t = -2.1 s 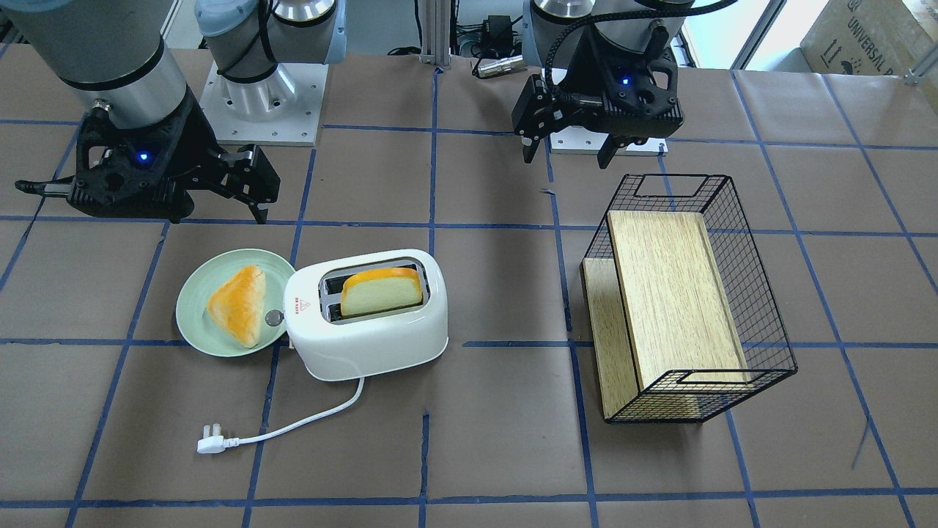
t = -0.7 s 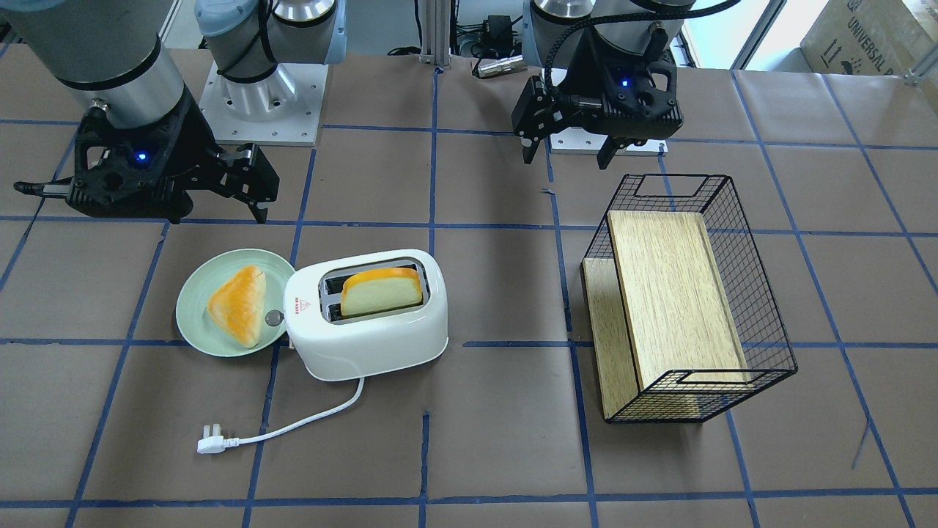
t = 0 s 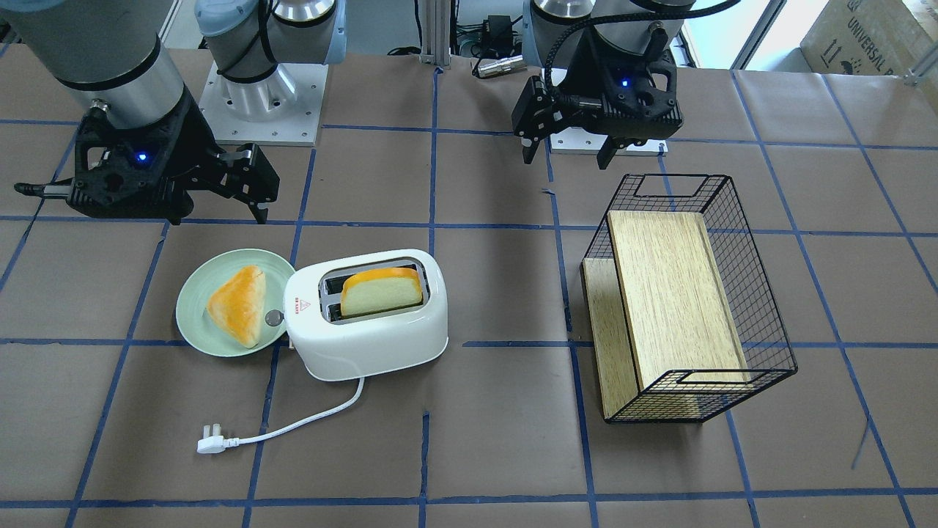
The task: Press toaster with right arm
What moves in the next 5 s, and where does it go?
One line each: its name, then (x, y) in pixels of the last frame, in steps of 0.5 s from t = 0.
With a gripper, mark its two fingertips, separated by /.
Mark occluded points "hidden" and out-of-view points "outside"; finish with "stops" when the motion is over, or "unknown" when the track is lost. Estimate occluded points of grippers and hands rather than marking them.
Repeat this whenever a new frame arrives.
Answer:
left gripper: (262, 223)/(176, 224) (263, 222)/(184, 232) (254, 238)/(201, 248) (239, 266)/(222, 270) (241, 288)/(235, 291) (251, 308)/(245, 311) (261, 310)/(256, 312) (270, 312)/(266, 315) (273, 322)/(269, 325) (276, 332)/(271, 335) (277, 336)/(273, 339)

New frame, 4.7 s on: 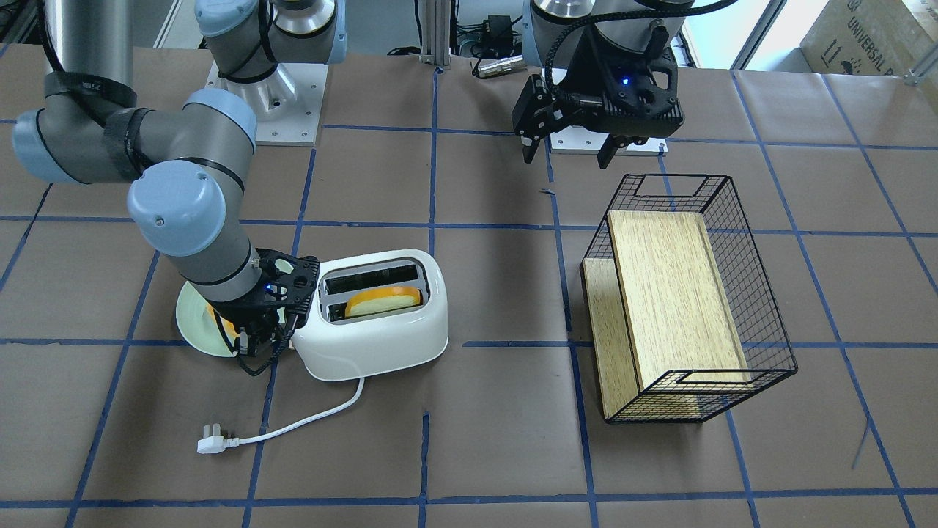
left gripper: (277, 336)/(273, 339) (277, 337)/(273, 340) (276, 336)/(272, 339) (268, 320)/(262, 323) (259, 303)/(253, 306) (250, 277)/(244, 279) (242, 243)/(237, 246) (227, 236)/(220, 239) (227, 234)/(211, 236) (230, 233)/(203, 233) (239, 232)/(194, 230)

